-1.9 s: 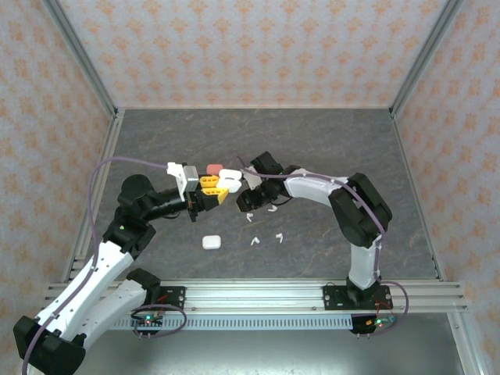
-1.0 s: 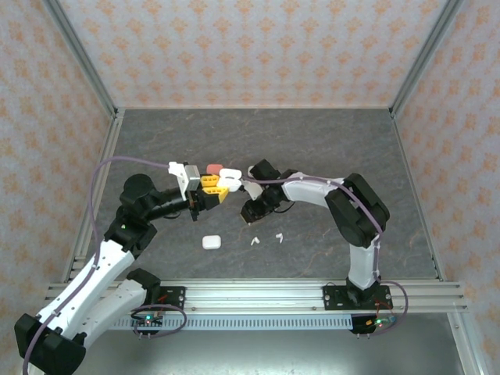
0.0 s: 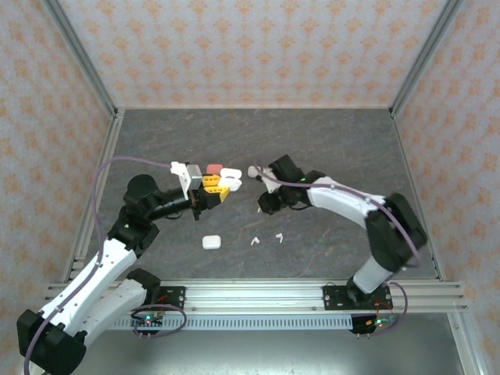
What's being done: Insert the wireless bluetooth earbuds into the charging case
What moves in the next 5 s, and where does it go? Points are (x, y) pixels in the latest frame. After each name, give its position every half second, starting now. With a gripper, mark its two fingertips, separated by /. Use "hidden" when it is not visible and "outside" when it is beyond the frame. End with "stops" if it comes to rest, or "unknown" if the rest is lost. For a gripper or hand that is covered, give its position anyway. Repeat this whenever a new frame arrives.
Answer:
white charging case: (230, 179) (240, 179) (245, 180) (245, 180) (245, 180) (245, 180) (245, 180) (245, 180) (243, 175) (241, 169) (238, 168)
white earbud: (260, 209) (270, 173) (258, 172) (248, 175) (246, 176) (244, 177) (240, 179) (240, 179) (239, 174) (237, 169) (233, 169)
robot's left gripper: (226, 183)/(228, 187) (236, 181)/(238, 185) (242, 183)/(243, 187) (242, 183)/(244, 186) (242, 183)/(244, 186) (242, 183)/(244, 187) (242, 184)/(244, 187) (242, 183)/(244, 187) (241, 179)/(243, 183) (238, 173)/(240, 177) (234, 171)/(236, 175)
robot's right gripper: (262, 206)/(264, 205) (276, 171)/(279, 169) (262, 168)/(265, 166) (251, 172)/(254, 169) (248, 173)/(250, 170) (246, 175)/(249, 172) (243, 178)/(246, 174) (238, 175)/(247, 166) (257, 161)/(269, 154) (253, 164)/(264, 156) (267, 150)/(282, 146)

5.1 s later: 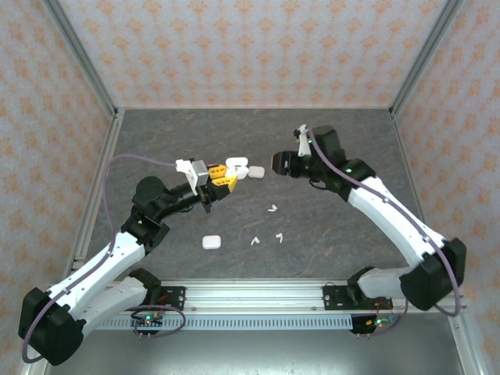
white earbud: (232, 169) (231, 169) (231, 170) (231, 170) (230, 170) (230, 170) (230, 170) (231, 169) (231, 166) (237, 166) (242, 165)
white earbud: (273, 209) (273, 209) hidden hidden hidden (280, 208) (280, 208) (281, 209) hidden hidden (254, 159)
robot's left gripper: (233, 172)/(236, 176) (233, 172)/(235, 176) (232, 172)/(234, 176) (232, 172)/(234, 177) (232, 173)/(234, 177) (232, 172)/(234, 177) (232, 173)/(234, 177) (232, 173)/(234, 177) (233, 169)/(235, 173) (242, 168)/(244, 171) (246, 168)/(248, 171)
robot's right gripper: (274, 161)/(288, 162) (267, 200)/(285, 200) (268, 204)/(285, 203) (272, 207)/(286, 206) (277, 213)/(289, 211) (271, 202)/(283, 199) (272, 207)/(282, 205) (276, 206)/(281, 205) (276, 181)/(281, 180) (269, 157)/(274, 156) (255, 157)/(260, 155)

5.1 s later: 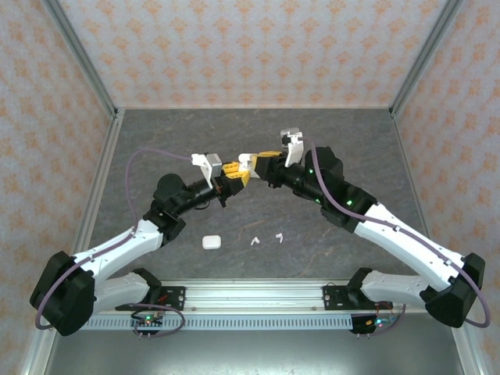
white charging case: (248, 165) (248, 165) (248, 164) (246, 162) (246, 161) (247, 160) (248, 162) (249, 163) (249, 168) (248, 172) (250, 187)
robot's left gripper: (246, 168)/(248, 171) (246, 168)/(248, 171) (246, 167)/(248, 171) (244, 165)/(247, 168) (244, 165)/(246, 168) (244, 164)/(246, 167) (246, 166)/(248, 170) (248, 167)/(250, 171) (249, 166)/(251, 170) (247, 169)/(250, 172) (249, 191)/(252, 192)
robot's right gripper: (255, 157)/(260, 156) (254, 157)/(259, 155) (254, 157)/(259, 155) (252, 159)/(257, 157) (248, 159)/(258, 157) (259, 150)/(279, 147) (251, 161)/(266, 156) (240, 167)/(251, 161) (245, 167)/(255, 157) (265, 158)/(287, 152) (289, 159)/(316, 162)

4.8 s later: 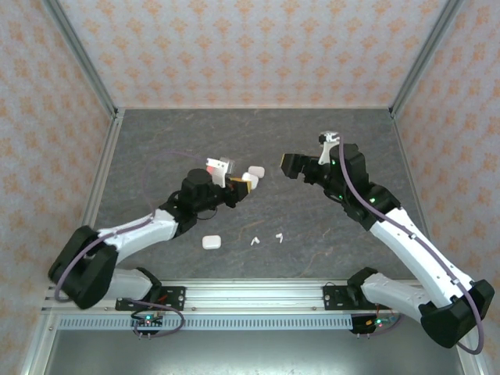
white charging case: (249, 181) (253, 196) (255, 199) (254, 199) (252, 200) hidden (252, 200) stops
white charging case: (212, 242) (212, 242) (212, 242) (212, 242) (212, 242) (212, 242) (212, 242) (211, 242) (211, 243) (216, 234) (239, 182)
robot's left gripper: (247, 182)/(249, 183) (252, 198)/(255, 197) (254, 200)/(257, 199) (249, 201)/(257, 198) (231, 190)/(247, 187) (200, 174)/(214, 164) (184, 176)/(197, 164) (182, 178)/(195, 166) (181, 178)/(194, 166) (180, 180)/(194, 169) (198, 171)/(209, 165)
robot's right gripper: (286, 157)/(313, 159) (291, 159)/(319, 162) (292, 160)/(320, 163) (292, 163)/(320, 166) (288, 169)/(316, 169) (240, 218)/(262, 201) (214, 250)/(222, 222) (215, 256)/(217, 230) (216, 252)/(217, 237) (220, 240)/(222, 230) (243, 190)/(248, 181)

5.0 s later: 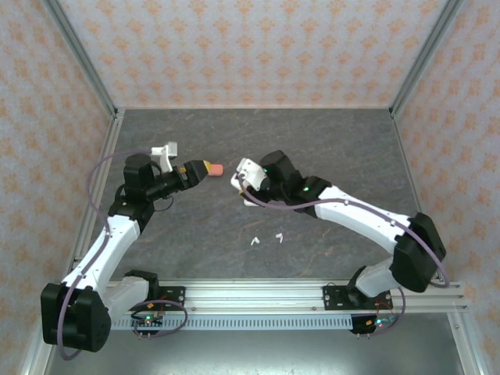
robot's left gripper: (199, 170)/(210, 165) (227, 171)/(234, 173) (237, 174)/(241, 176) (239, 177)/(241, 178) (236, 177)/(238, 180) (239, 179)/(241, 182) (238, 178)/(240, 181) (238, 180)/(240, 183) (230, 184)/(233, 188) stops
robot's right gripper: (243, 190)/(248, 181) (245, 181)/(250, 172) (243, 183)/(247, 173) (241, 189)/(251, 169) (254, 185)/(269, 160) (249, 182)/(262, 164) (251, 174)/(263, 158) (256, 169)/(269, 154) (264, 206)/(274, 201) (255, 236)/(263, 233) (253, 238)/(260, 236)

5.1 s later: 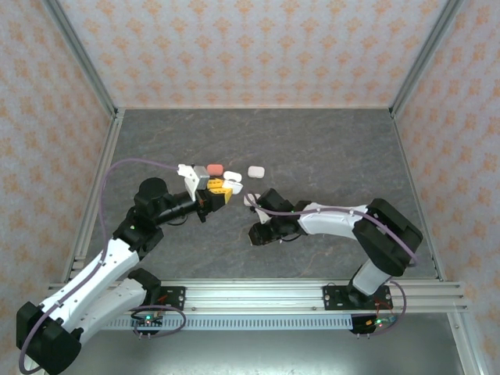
white earbud: (255, 241) (258, 222) (261, 199) (255, 178) (241, 176) (234, 178) (231, 181) (231, 182) (229, 182) stops
robot's right gripper: (253, 239)/(259, 237) (254, 240)/(257, 239) (264, 206)/(267, 205) (257, 173)/(260, 170) (241, 175)/(244, 172) (236, 176)/(239, 172) (234, 181)/(240, 174) (251, 166)/(264, 157) (279, 188)/(295, 186) (276, 220)/(289, 218) (274, 234)/(285, 232)

